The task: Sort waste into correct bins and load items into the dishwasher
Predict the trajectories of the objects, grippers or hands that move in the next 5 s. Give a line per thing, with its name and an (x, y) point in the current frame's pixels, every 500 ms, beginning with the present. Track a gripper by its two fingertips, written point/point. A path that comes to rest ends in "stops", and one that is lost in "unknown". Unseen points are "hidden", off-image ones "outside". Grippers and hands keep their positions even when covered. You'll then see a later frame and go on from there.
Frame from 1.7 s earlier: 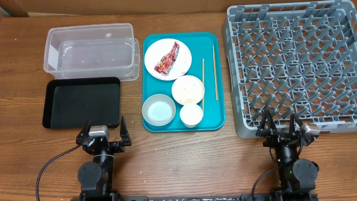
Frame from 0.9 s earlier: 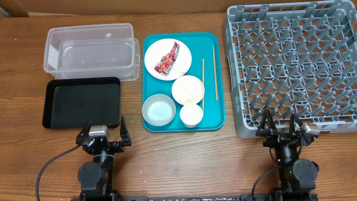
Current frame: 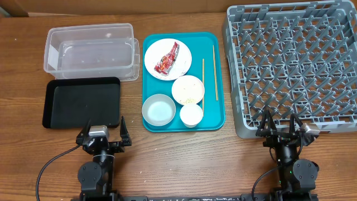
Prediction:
robot's left gripper: (92, 120)/(122, 118) (92, 120)/(122, 118) (92, 120)/(122, 118) (92, 120)/(122, 118) (94, 115)/(125, 115) (87, 106)/(121, 108) (91, 60)/(126, 67) (130, 16)/(159, 29) (153, 26)/(176, 39) (161, 12)/(183, 27) (162, 43)/(182, 54)
robot's right gripper: (268, 111)/(293, 114) (268, 111)/(293, 114) (268, 111)/(293, 114) (268, 111)/(293, 114) (267, 111)/(292, 112) (277, 109)/(307, 108) (284, 101)/(318, 98) (267, 76)/(297, 75) (250, 70)/(276, 72) (249, 73)/(274, 74) (249, 75)/(274, 76)

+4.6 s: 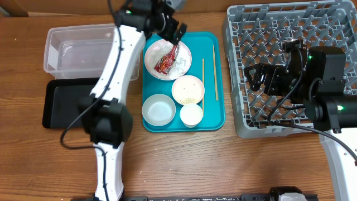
red wrapper: (167, 59) (167, 59) (167, 61) (164, 60) (119, 41) (108, 50) (109, 53) hidden hidden hidden (113, 52)
white napkin: (168, 60) (168, 60) (170, 61) (169, 61) (123, 42) (109, 54) (102, 61) hidden hidden hidden (102, 61)
robot's left gripper: (163, 18)/(184, 33) (162, 45)/(181, 56) (163, 57)/(179, 65) (171, 56)/(171, 56) (124, 30)/(124, 30) (94, 50)/(99, 45) (91, 39)/(110, 21) (78, 32)/(106, 21) (114, 61)/(143, 59) (167, 95)/(183, 100) (176, 108)/(186, 112)

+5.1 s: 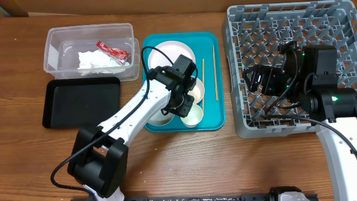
white cup: (191, 115) (192, 115) (192, 109) (191, 93) (189, 75) (191, 68) (197, 64) (242, 73) (254, 91) (256, 108) (256, 115)
robot's left gripper: (176, 108)/(185, 112) (180, 111)/(184, 112) (183, 113)/(183, 113) (176, 89)/(176, 89) (178, 74)/(178, 74) (178, 72)/(178, 72) (177, 72)/(175, 65) (135, 58)/(149, 51) (139, 62)/(165, 64) stops
robot's right gripper: (246, 76)/(271, 78) (246, 76)/(271, 78) (246, 76)/(271, 78) (229, 74)/(245, 75) (208, 74)/(211, 69) (199, 80)/(199, 72) (204, 76)/(203, 71) (248, 79)/(260, 84) (267, 99)/(284, 106) (256, 109)/(275, 116) (252, 91)/(271, 98)

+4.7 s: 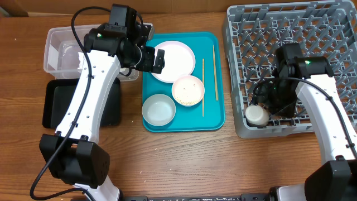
pale pink bowl: (188, 90) (188, 90) (188, 90) (188, 90) (188, 90) (189, 91) (190, 91) (188, 84) (132, 79) (96, 84) (89, 97)
rice: (188, 95) (188, 95) (188, 95) (188, 95) hidden (189, 95) (190, 95) (188, 88) (131, 83) (93, 89) (84, 107)
robot's left gripper: (136, 61)/(163, 65) (136, 60)/(163, 64) (130, 61)/(157, 61) (165, 65)/(192, 72) (198, 96)/(214, 105) (204, 95)/(209, 98) (204, 99)/(204, 99) (199, 88)/(199, 88) (147, 71)/(148, 71) (109, 79)/(109, 79) (96, 93)/(96, 93)
robot's right gripper: (254, 105)/(276, 113) (242, 77)/(259, 82) (203, 82)/(217, 85) (258, 58)/(275, 69) (284, 64)/(301, 76) stops

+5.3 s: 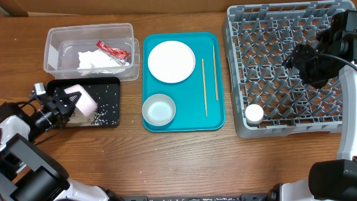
pale pink bowl: (81, 100) (78, 94) (88, 89) (130, 66) (184, 85) hidden (197, 96) (197, 96) (196, 97) (195, 97) (220, 69)
robot's left gripper: (81, 93)/(81, 93) (75, 87)/(75, 87) (76, 86)/(76, 86) (150, 57)/(150, 57) (205, 96)/(205, 96) (197, 100)/(206, 106) (160, 69)/(178, 70) (116, 62)/(145, 55) stops
robot's right gripper: (284, 66)/(301, 77) (284, 66)/(301, 77) (284, 66)/(301, 77) (284, 66)/(301, 77) (284, 66)/(301, 77) (284, 66)/(301, 77) (247, 63)/(266, 70) (204, 91)/(219, 89) (206, 96)/(213, 95) (209, 97)/(210, 97) (240, 39)/(240, 39)

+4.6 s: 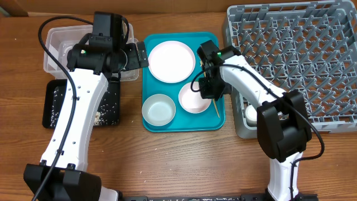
pale pink bowl: (195, 97) (227, 62) (259, 26) (266, 16) (255, 22) (246, 30) (243, 40) (243, 40) (243, 40) hidden hidden
grey bowl: (159, 110) (159, 110) (159, 110) (159, 110) (159, 110) (159, 110) (159, 110) (160, 109) (163, 104) (222, 68) (290, 25)
robot's right gripper: (210, 98)/(210, 98) (265, 20)/(265, 20) (285, 7)/(286, 7) (272, 22)/(272, 22) (264, 24)/(265, 24) (241, 40)/(251, 36) (194, 55)/(218, 51) (172, 98)/(188, 98) (178, 108)/(178, 108) (250, 57)/(250, 57) (295, 47)/(295, 47)

